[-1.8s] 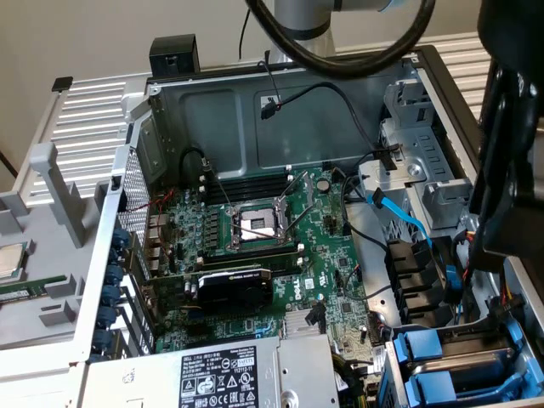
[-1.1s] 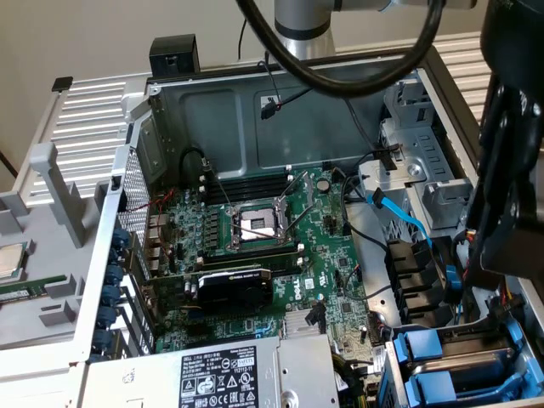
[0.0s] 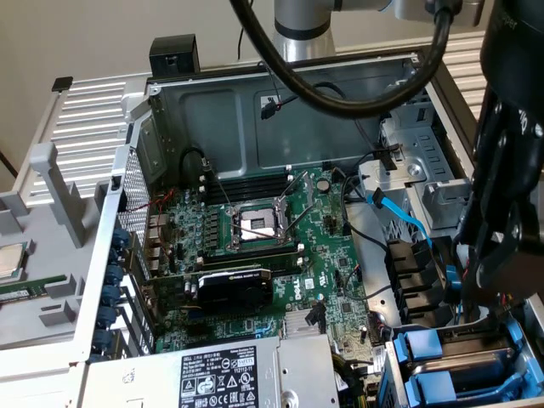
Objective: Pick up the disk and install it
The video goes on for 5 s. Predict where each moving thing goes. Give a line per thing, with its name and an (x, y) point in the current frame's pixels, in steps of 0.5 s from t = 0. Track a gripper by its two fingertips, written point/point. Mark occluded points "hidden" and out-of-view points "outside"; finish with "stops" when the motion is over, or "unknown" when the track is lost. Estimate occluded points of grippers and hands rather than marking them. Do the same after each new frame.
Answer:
black robot gripper: (457, 244)/(474, 303) (460, 244)/(476, 305) (464, 244)/(479, 307) (469, 246)/(485, 308) (474, 247)/(490, 310) (476, 250)/(493, 312) (476, 254)/(495, 315) (475, 258)/(496, 317) (475, 257)/(497, 318) (474, 260)/(498, 321) (473, 267)/(497, 326)

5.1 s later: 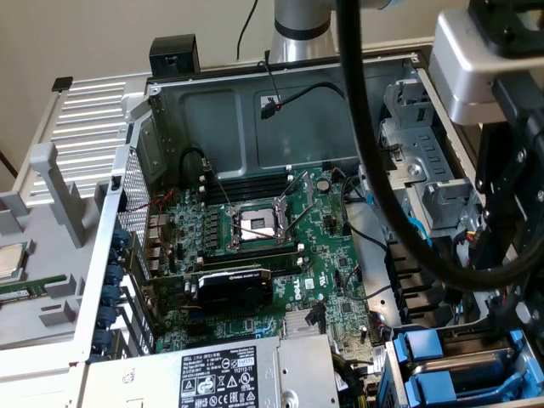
black robot gripper: (473, 269)/(496, 327) (472, 272)/(496, 329) (471, 276)/(495, 331) (471, 279)/(494, 333) (470, 283)/(493, 335) (469, 286)/(493, 335) (469, 289)/(492, 335) (468, 292)/(492, 335) (468, 295)/(491, 335) (467, 298)/(491, 335) (467, 302)/(491, 336)

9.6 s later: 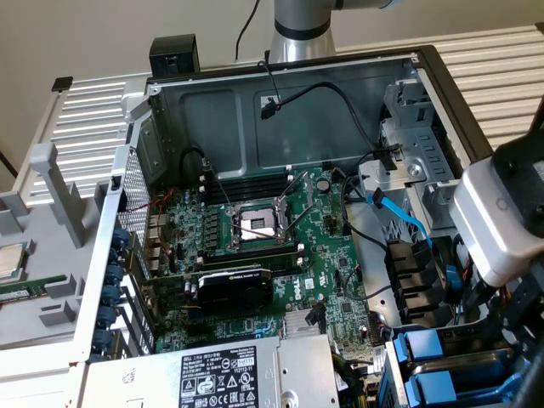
black drive cable connector: (486, 324) (486, 323) (486, 323) (486, 323) (485, 322) (484, 318) (481, 311) (479, 304) (476, 300) stops
black robot gripper: (468, 307)/(491, 336) (470, 308)/(490, 334) (472, 310)/(488, 332) (474, 311)/(487, 331) (476, 312)/(485, 329) (476, 309)/(483, 324) (474, 302)/(481, 317) (472, 295)/(479, 310) (469, 292)/(476, 307) (466, 292)/(472, 308) (466, 295)/(471, 312)

